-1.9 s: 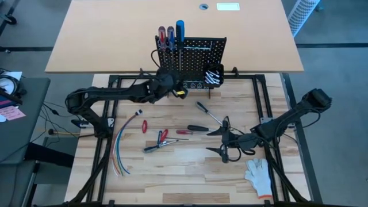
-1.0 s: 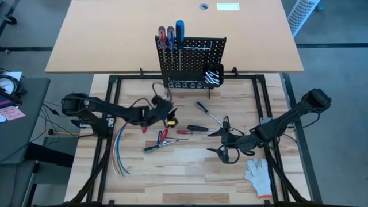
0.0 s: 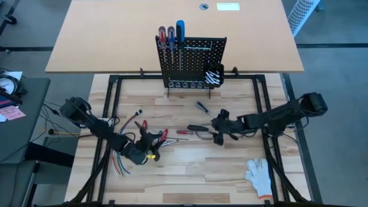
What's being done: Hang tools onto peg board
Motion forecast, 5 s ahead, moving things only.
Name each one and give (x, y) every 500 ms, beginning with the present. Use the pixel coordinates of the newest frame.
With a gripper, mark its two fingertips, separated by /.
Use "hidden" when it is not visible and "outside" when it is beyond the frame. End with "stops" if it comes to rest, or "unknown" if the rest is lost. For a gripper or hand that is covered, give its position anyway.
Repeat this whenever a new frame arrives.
small red T-handle hex key: (147, 127) (147, 127) (147, 127) (147, 127) (147, 127) (147, 127) (147, 127) (151, 126) (170, 125) (177, 128) (180, 131)
robot's left gripper: (163, 135)/(166, 140) (168, 142)/(170, 148) (159, 149)/(160, 155) (143, 151)/(143, 157) (139, 132)/(141, 136) (135, 122)/(137, 127) (140, 126)/(140, 127) (148, 126)/(148, 126) (170, 126)/(170, 126) (177, 130)/(177, 130) (178, 131)/(178, 131)
robot's right gripper: (208, 132)/(211, 121) (196, 140)/(196, 128) (194, 146)/(193, 134) (192, 148)/(191, 135) (192, 148)/(191, 135) (192, 148)/(191, 135) (193, 148)/(192, 136) (193, 150)/(192, 137) (187, 143)/(189, 130) (182, 140)/(184, 128) (179, 136)/(182, 126)

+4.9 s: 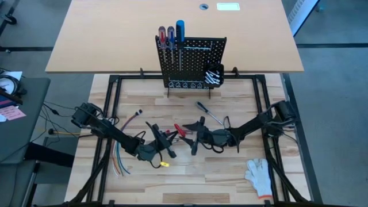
small red T-handle hex key: (180, 131) (179, 131) (176, 114) (173, 97) (171, 84) (172, 82) (173, 81) (172, 81) (171, 82) stops
robot's left gripper: (178, 131)/(178, 131) (178, 132)/(178, 132) (171, 138)/(173, 142) (169, 138)/(171, 143) (168, 138)/(170, 142) stops
robot's right gripper: (179, 136)/(183, 126) (180, 132)/(180, 130) (178, 112)/(179, 110) (170, 89)/(171, 88) (172, 84)/(173, 83) (174, 84)/(175, 82) (174, 83)/(175, 81) (174, 84)/(176, 80) (173, 84)/(177, 78) (171, 87)/(174, 81) (182, 128)/(181, 122)

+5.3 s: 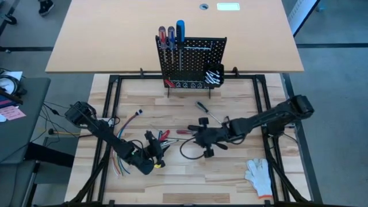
large red T-handle hex key: (168, 136) (168, 136) (168, 136) (167, 135) (165, 126) (165, 112) (170, 115) (174, 117) (174, 117) (174, 118) (176, 106)
robot's left gripper: (168, 141)/(170, 145) (157, 127)/(159, 131) (154, 127)/(154, 131) (153, 130)/(153, 130) (156, 126)/(156, 126) (164, 118)/(164, 118) (171, 121)/(171, 121) stops
robot's right gripper: (193, 142)/(193, 136) (199, 147)/(199, 142) (198, 149)/(198, 143) (199, 149)/(199, 144) (200, 153)/(199, 147) (191, 145)/(191, 140) (185, 126)/(186, 119) (179, 122)/(182, 113) (173, 122)/(176, 113) (175, 118)/(176, 115) (177, 105)/(179, 103)

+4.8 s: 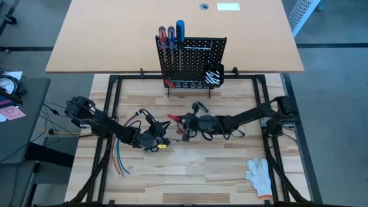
large red T-handle hex key: (174, 118) (179, 86) (178, 86) (175, 94) (181, 124) (181, 131) (181, 132) (181, 133) (180, 130) (178, 108) (177, 88)
robot's left gripper: (171, 122)/(171, 122) (169, 121)/(171, 124) (168, 121)/(171, 124) (169, 122)/(171, 126) (170, 130)/(171, 135) (173, 130)/(175, 137) (177, 129)/(178, 137) (178, 129)/(179, 134) (178, 131)/(178, 132) (176, 109)/(176, 110) (174, 86)/(175, 87)
robot's right gripper: (175, 117)/(176, 115) (179, 87)/(181, 85) (179, 83)/(180, 81) (175, 92)/(175, 90) (183, 127)/(183, 125) (183, 132)/(183, 130) (182, 132)/(182, 130) (182, 134)/(181, 132) (188, 131)/(187, 126) (209, 123)/(210, 117) (210, 124)/(211, 119)

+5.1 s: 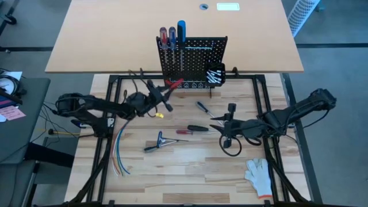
robot's left gripper: (174, 85)/(175, 86) (176, 83)/(177, 85) (177, 82)/(178, 83) (177, 83)/(178, 84) (175, 81)/(176, 82) (177, 82)/(178, 83) (178, 85)/(180, 87) (168, 85)/(171, 90) (165, 109)/(167, 114) (167, 124)/(170, 129) (169, 126)/(171, 131)
robot's right gripper: (210, 124)/(211, 119) (210, 125)/(210, 119) (210, 125)/(210, 119) (210, 125)/(210, 119) (210, 125)/(210, 119) (209, 125)/(210, 119) (210, 125)/(210, 119) (210, 125)/(210, 119) (208, 129)/(208, 124) (194, 136)/(194, 127) (180, 137)/(180, 129)

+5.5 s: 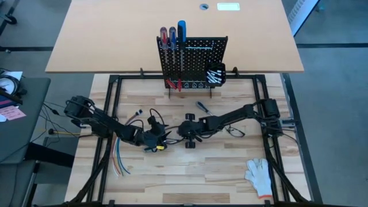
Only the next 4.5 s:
red clear-handled screwdriver: hidden hidden hidden hidden hidden (179, 124) (188, 130) (197, 136) (197, 138) (197, 140)
robot's left gripper: (169, 126)/(171, 131) (169, 126)/(171, 131) (169, 126)/(171, 131) (169, 126)/(171, 131) (168, 126)/(171, 131) (168, 126)/(170, 131) (179, 132)/(180, 138) (191, 130)/(191, 137) (201, 136)/(201, 143) (199, 141)/(199, 141)
robot's right gripper: (182, 134)/(182, 130) (179, 133)/(179, 132) (178, 136)/(178, 127) (177, 137)/(177, 130) (178, 137)/(178, 132) (173, 126)/(173, 122) (196, 133)/(194, 128) (196, 138)/(194, 133) (196, 140)/(194, 135) (197, 142)/(194, 137)

